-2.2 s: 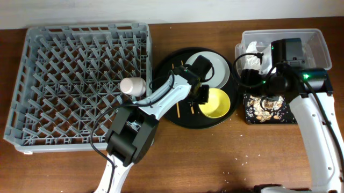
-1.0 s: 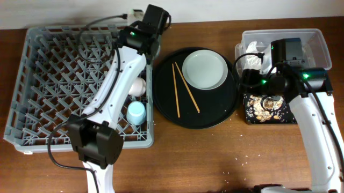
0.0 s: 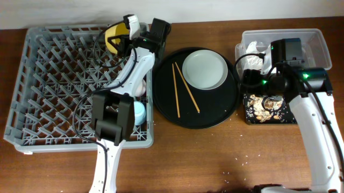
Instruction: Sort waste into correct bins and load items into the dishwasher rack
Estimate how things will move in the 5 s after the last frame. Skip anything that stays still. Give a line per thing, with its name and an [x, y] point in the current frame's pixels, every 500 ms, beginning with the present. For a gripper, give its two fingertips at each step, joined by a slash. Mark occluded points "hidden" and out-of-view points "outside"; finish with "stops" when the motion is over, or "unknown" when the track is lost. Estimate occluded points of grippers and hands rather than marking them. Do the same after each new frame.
yellow bowl: [116, 37] [119, 36] [119, 36] [120, 38] [121, 39] [127, 44] [133, 50] stops
robot's left gripper: [109, 40]/[109, 40] [113, 40]/[113, 40] [114, 38]/[114, 38] [117, 40]/[117, 40] [115, 40]/[115, 40] [119, 42]/[128, 43] [129, 41]/[144, 46] [173, 53]/[192, 59] [181, 65]/[195, 68] [186, 69]/[190, 70] [188, 71]/[190, 71]

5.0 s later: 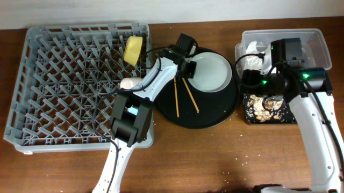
pale grey plate: [210, 72] [198, 60] hidden [94, 26] [100, 34] [107, 44] hidden hidden [108, 45] stops
robot's left gripper: [188, 71]/[190, 71] [184, 67]/[184, 67] [128, 16]/[128, 16] [75, 21]/[75, 21] [87, 28]/[87, 28] [99, 31]/[112, 35] [102, 18]/[128, 20] [94, 28]/[122, 26] [162, 65]/[177, 65] [176, 83]/[186, 84] [172, 89]/[179, 89]
robot's right gripper: [239, 84]/[259, 89] [239, 84]/[259, 89] [239, 84]/[259, 89] [239, 85]/[259, 89] [239, 85]/[259, 90] [238, 84]/[259, 89] [203, 78]/[224, 77] [181, 93]/[197, 91] [235, 67]/[256, 72] [239, 77]/[260, 82] [238, 80]/[259, 85]

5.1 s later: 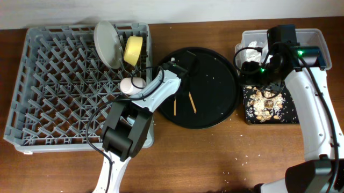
wooden chopstick: [175, 88] [167, 87] [154, 63] [107, 79] [111, 95] [111, 100] [111, 100] [111, 100] [111, 100] [111, 100] hidden
wooden chopstick: [187, 86] [187, 86] [187, 86] [187, 86] [187, 86] [187, 86] [187, 86] [187, 86] [186, 87] [185, 87] [162, 75]
robot's left gripper: [172, 89]/[176, 90] [168, 89]/[168, 89] [154, 57]/[154, 57] [104, 73]/[104, 73] [100, 83]/[114, 85] [156, 64]/[173, 67] [181, 75]/[193, 76] [184, 82]/[193, 81] [186, 83]/[188, 83] [186, 84]/[186, 84] [174, 73]/[174, 73]
robot's right gripper: [238, 80]/[259, 86] [238, 80]/[259, 86] [239, 81]/[259, 87] [238, 81]/[259, 87] [238, 82]/[259, 87] [238, 83]/[260, 88] [238, 85]/[261, 91] stops

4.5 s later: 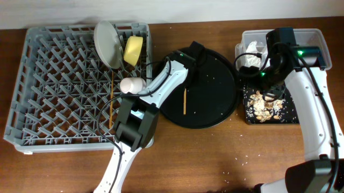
wooden chopstick: [185, 87] [162, 75] [136, 70] [110, 89] [116, 95] [119, 99] stops
robot's left gripper: [186, 84]/[186, 84] [174, 73]/[174, 73] [134, 55]/[134, 55] [109, 84]/[109, 84] [100, 88]/[120, 89] [91, 68]/[122, 67] stops
robot's right gripper: [236, 86]/[263, 93] [236, 86]/[263, 93] [236, 86]/[263, 93] [236, 86]/[263, 93] [236, 86]/[263, 93] [236, 86]/[263, 93] [242, 88]/[274, 90] [250, 104]/[280, 104] [243, 113]/[269, 113] [240, 116]/[266, 116] [240, 116]/[266, 116]

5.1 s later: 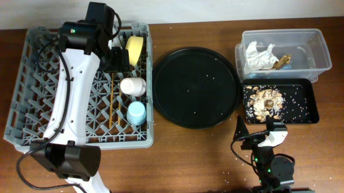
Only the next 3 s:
robot's left gripper: [91, 69]/[122, 67] [67, 40]/[104, 31] [66, 87]/[102, 85] [84, 119]/[115, 118] [88, 123]/[118, 123] stops

